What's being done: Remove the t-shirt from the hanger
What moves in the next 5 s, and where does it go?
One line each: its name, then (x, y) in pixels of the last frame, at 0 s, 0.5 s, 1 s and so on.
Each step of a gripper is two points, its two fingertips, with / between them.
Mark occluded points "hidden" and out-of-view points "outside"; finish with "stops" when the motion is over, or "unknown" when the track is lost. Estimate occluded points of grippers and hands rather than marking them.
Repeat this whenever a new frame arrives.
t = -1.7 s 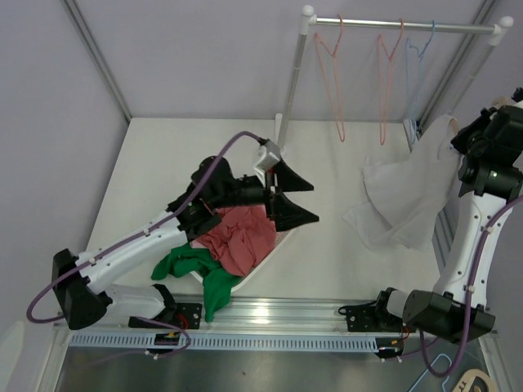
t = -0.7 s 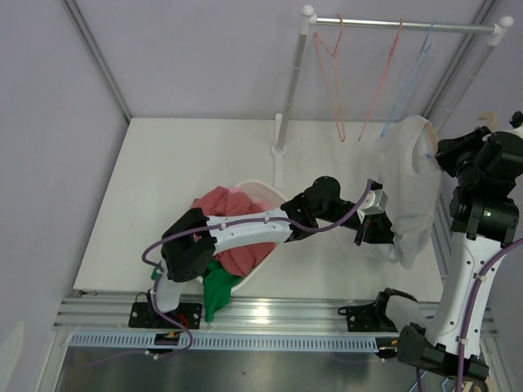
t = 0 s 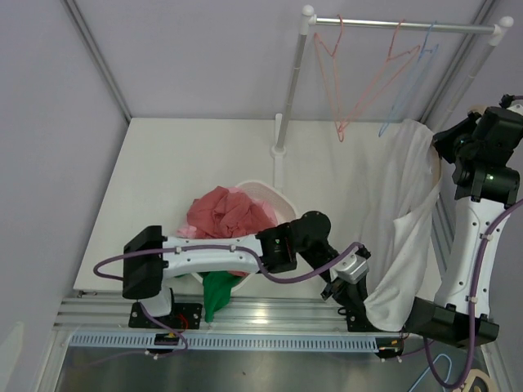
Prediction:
white t-shirt: (397, 220) (392, 229) (390, 235) (382, 228) (373, 227) (358, 232) (337, 236) (317, 214) (273, 160) (239, 192) (239, 218)
beige hanger: (425, 170) (420, 175) (412, 170) (405, 164) (404, 171) (399, 211) (393, 236) (400, 205) (417, 129) (429, 86) (427, 71)
robot's left gripper: (373, 324)/(373, 324) (356, 336)/(356, 336) (398, 331)/(398, 331) (373, 338)/(373, 338) (347, 281)/(347, 281) (361, 221)/(361, 221) (315, 186)/(315, 186) (320, 181)/(320, 181) (262, 77)/(262, 77) (242, 104)/(242, 104) (234, 224)/(234, 224)
robot's right gripper: (439, 136)/(439, 137) (437, 145)/(437, 146) (421, 143)/(422, 144) (418, 128)/(419, 128) (421, 133)/(421, 133) (407, 171)/(408, 171) (397, 196)/(397, 196) (422, 184)/(423, 184) (436, 97)/(437, 97) (449, 54)/(450, 54) (442, 41)/(442, 41)

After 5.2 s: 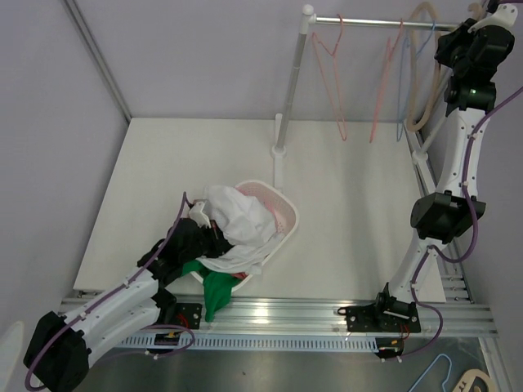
beige hanger: (426, 65) (424, 72) (419, 87) (422, 88) (426, 74) (426, 58) (430, 59) (431, 82) (431, 130) (428, 139) (414, 153)
blue wire hanger: (409, 78) (413, 79) (418, 80) (422, 80) (422, 81) (416, 77) (413, 78) (416, 80) (418, 81) (415, 81) (414, 80)
robot's left gripper: (235, 242)/(235, 242) (238, 243)/(238, 243) (234, 237)/(234, 237) (233, 238)/(233, 238) (234, 237)/(234, 237) (233, 236)/(234, 236) (234, 236)/(235, 236) (235, 235)/(235, 235) (230, 228)/(251, 234) (203, 196)/(229, 205) (298, 188)/(311, 212)
robot's right gripper: (441, 39)/(442, 40) (436, 46)/(437, 46) (434, 60)/(434, 61) (438, 63)/(438, 63) (444, 51)/(444, 51) (441, 33)/(441, 34) (446, 35)/(446, 35) (443, 57)/(444, 58) (448, 103)/(448, 103) (454, 107)/(454, 107) (435, 127)/(435, 128)

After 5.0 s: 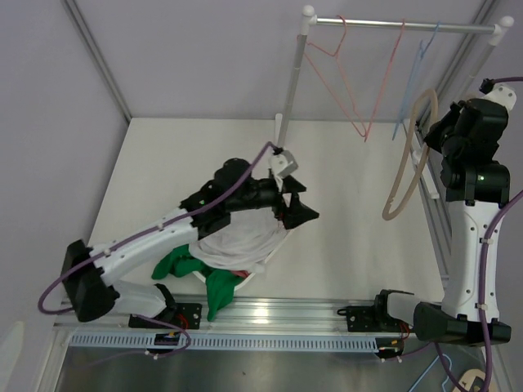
beige hanger: (413, 154) (405, 154) (402, 154) (404, 163) (407, 166) (412, 160) (416, 146) (431, 123) (433, 96) (436, 75) (441, 61)
robot's left gripper: (306, 189)/(319, 214) (375, 187)/(376, 202) (396, 182)/(397, 196) (408, 214)/(408, 223) (428, 206)/(427, 217) (439, 198)/(432, 238) (343, 177)/(352, 209) (292, 147)/(305, 177) (275, 155)/(290, 180) (274, 161)/(290, 184) (272, 159)/(289, 183)
robot's right gripper: (435, 127)/(436, 127) (427, 126)/(428, 126) (423, 126)/(423, 126) (421, 129)/(422, 129) (420, 131)/(421, 132) (423, 127)/(423, 127) (439, 117)/(439, 117) (458, 99)/(459, 99) (452, 67)/(453, 67) (462, 48)/(462, 49) (470, 30)/(471, 31)

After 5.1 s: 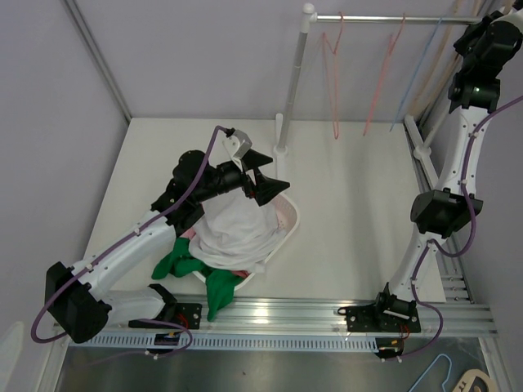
beige hanger: (442, 57) (445, 56) (450, 57) (438, 76) (428, 100) (435, 72) (437, 56) (433, 52) (426, 48) (433, 65) (441, 84)
pink wire hanger: (333, 73) (334, 73) (338, 74) (337, 75) (337, 76) (336, 74) (334, 70) (333, 67) (331, 62) (336, 64) (341, 72)
pink wire hanger: (383, 73) (387, 73) (391, 77) (389, 77) (388, 77) (388, 74) (386, 68) (385, 64) (383, 59) (386, 67) (389, 76)
blue wire hanger: (416, 73) (419, 73) (423, 77) (428, 77) (439, 78) (427, 74) (419, 68) (418, 64) (410, 59) (413, 68) (423, 79)
robot's left gripper: (272, 159)/(289, 182) (272, 163)/(288, 185) (271, 169)/(287, 191) (271, 171)/(286, 193) stops
robot's right gripper: (471, 28)/(471, 28) (473, 29)/(473, 29) (474, 49)/(474, 49) (463, 67)/(463, 67) (446, 80)/(447, 80) (452, 35)/(452, 35) (453, 21)/(453, 22) (452, 18)/(452, 19) (437, 8)/(438, 8) (453, 19)/(454, 19) (457, 53)/(457, 53)

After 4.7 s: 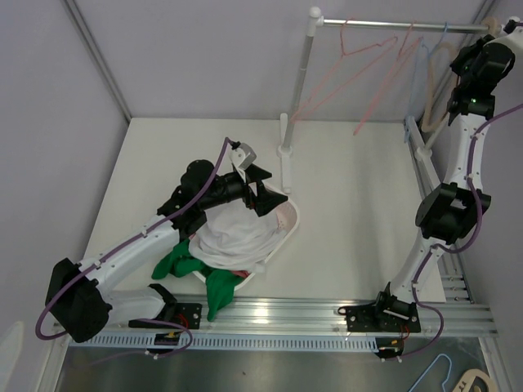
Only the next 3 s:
robot's left gripper: (271, 175)/(287, 196) (271, 174)/(286, 196) (271, 176)/(286, 197) (271, 176)/(286, 198) (271, 176)/(286, 198) (262, 177)/(278, 199) (235, 183)/(254, 204)
robot's right gripper: (463, 51)/(464, 51) (456, 54)/(456, 55) (449, 53)/(450, 53) (445, 57)/(451, 59) (434, 68)/(454, 76) (448, 61)/(482, 73) (402, 104)/(435, 117)

